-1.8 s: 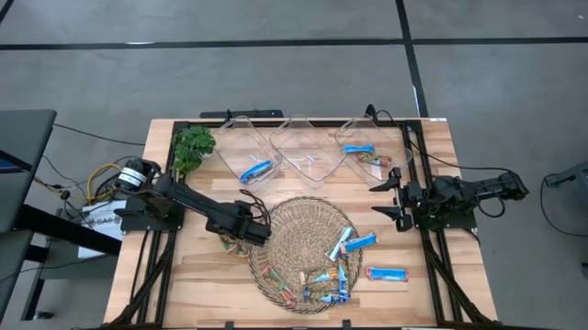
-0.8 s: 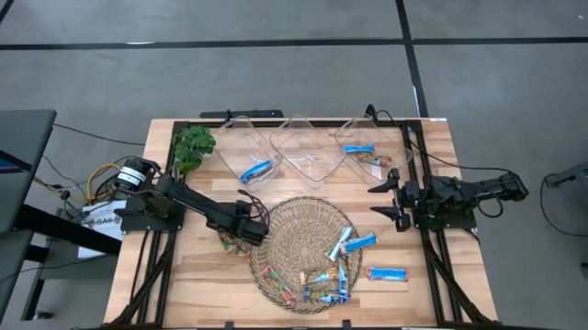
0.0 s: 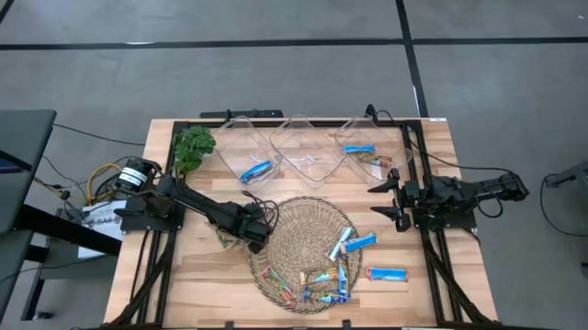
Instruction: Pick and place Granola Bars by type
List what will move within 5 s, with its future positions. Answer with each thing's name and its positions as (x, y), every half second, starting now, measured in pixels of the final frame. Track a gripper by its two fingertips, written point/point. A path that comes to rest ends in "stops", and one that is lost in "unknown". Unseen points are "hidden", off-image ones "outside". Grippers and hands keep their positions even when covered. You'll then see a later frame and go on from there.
blue-backed granola bar with yellow end: (245, 240) hidden hidden (301, 135) (310, 137) (326, 154) (322, 157) stops
robot's left gripper: (247, 226)/(249, 229) (278, 203)/(281, 206) (303, 160)/(306, 164) (303, 130)/(305, 134) (298, 122)/(300, 126) (302, 118)/(307, 130) (299, 132)/(304, 145) (283, 189)/(286, 202) (267, 232)/(271, 244) (233, 228)/(240, 239) (222, 232)/(221, 245)

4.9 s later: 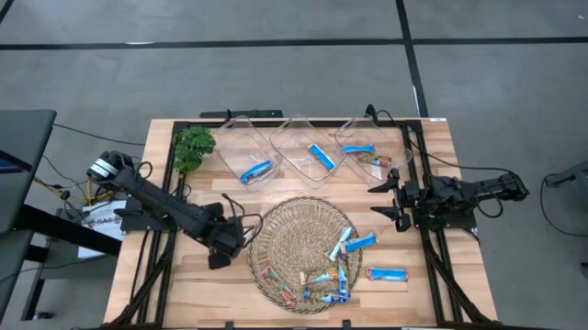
green and tan granola bar: hidden hidden hidden hidden hidden (275, 227) (298, 196) (302, 173) (306, 150) (309, 135) (312, 151)
robot's left gripper: (221, 232)/(223, 245) (217, 229)/(211, 241) (220, 226)/(213, 236) (226, 228)/(220, 237) (238, 239)/(237, 241) (281, 225)/(280, 226) (299, 197)/(299, 198) (298, 156)/(298, 158) (303, 124)/(304, 126) (311, 138)/(311, 139) (306, 146)/(306, 147)

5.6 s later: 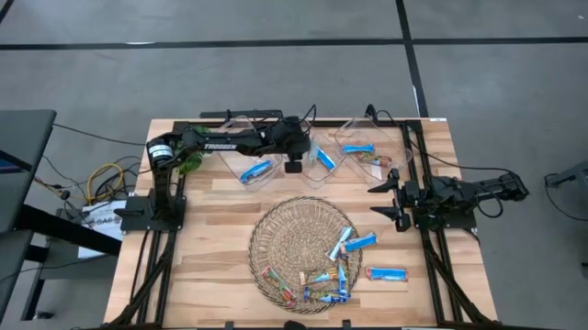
red and green granola bar: (278, 285) (278, 285) (278, 285) (278, 285) (278, 285) (278, 285) (278, 285) (279, 286) (290, 273) (305, 250) (321, 213)
robot's left gripper: (306, 141)/(307, 150) (316, 144)/(317, 152) (320, 207)/(318, 217) (302, 264)/(297, 274) (283, 274)/(278, 284) (280, 281)/(274, 289) (282, 278)/(274, 288) (281, 280)/(276, 287) (286, 279)/(285, 281) (301, 253)/(300, 255) (324, 199)/(324, 202)

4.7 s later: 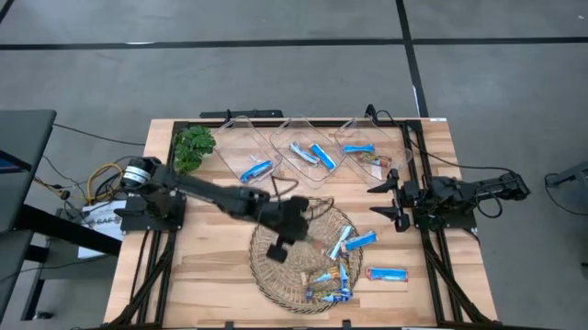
red and green granola bar: (311, 240) (328, 194) (339, 166) (341, 165) (341, 161) (341, 157) (342, 152) (355, 136) (372, 129) (376, 136) (368, 144)
robot's left gripper: (308, 237)/(307, 240) (330, 180)/(330, 182) (339, 168)/(340, 171) (340, 166)/(340, 169) (340, 166)/(340, 168) (339, 161)/(340, 165) (332, 146)/(336, 160) (326, 137)/(333, 153) (324, 139)/(331, 155) stops
robot's right gripper: (370, 208)/(367, 192) (378, 198)/(374, 182) (373, 174)/(375, 160) (347, 170)/(352, 154) (336, 163)/(341, 148) (338, 156)/(340, 152) (338, 152)/(340, 148) (352, 131)/(355, 128) (369, 123)/(373, 122) (375, 139)/(379, 138) (371, 148)/(375, 146)

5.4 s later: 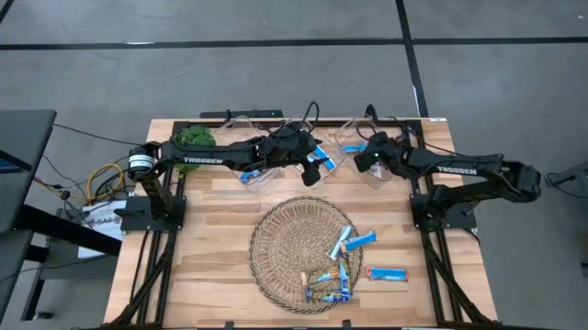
robot's left gripper: (322, 142)/(328, 158) (323, 150)/(328, 166) (325, 169)/(326, 185) (301, 178)/(302, 192) (262, 188)/(262, 203) (246, 192)/(245, 208) (242, 195)/(240, 212) (235, 195)/(233, 211) stops
robot's right gripper: (365, 148)/(376, 143) (359, 148)/(371, 140) (353, 175)/(360, 161) (357, 181)/(364, 167) (357, 185)/(364, 171) (357, 183)/(364, 169) (358, 184)/(364, 171) (355, 192)/(361, 179) (356, 199)/(360, 185) (367, 236)/(364, 224) (378, 252)/(381, 240)

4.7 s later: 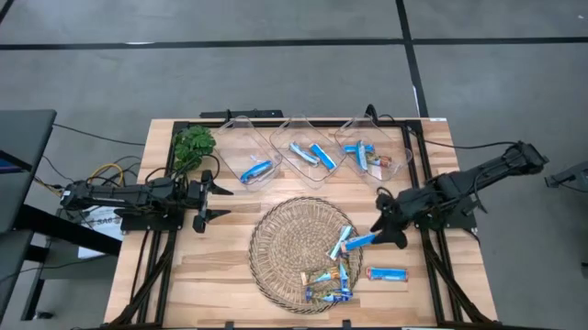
blue granola bar with red ends: (387, 274) (387, 274) (387, 274) (387, 274) (387, 274) hidden hidden (355, 229) (357, 181) (362, 145) (367, 133)
robot's right gripper: (372, 243)/(371, 232) (382, 258)/(385, 245) (382, 267)/(383, 252) (390, 276)/(389, 259) (388, 283)/(386, 266) (385, 279)/(385, 267) (380, 274)/(380, 270) (349, 228)/(351, 225) (351, 175)/(354, 172) (362, 140)/(365, 138) (369, 135)/(372, 134)

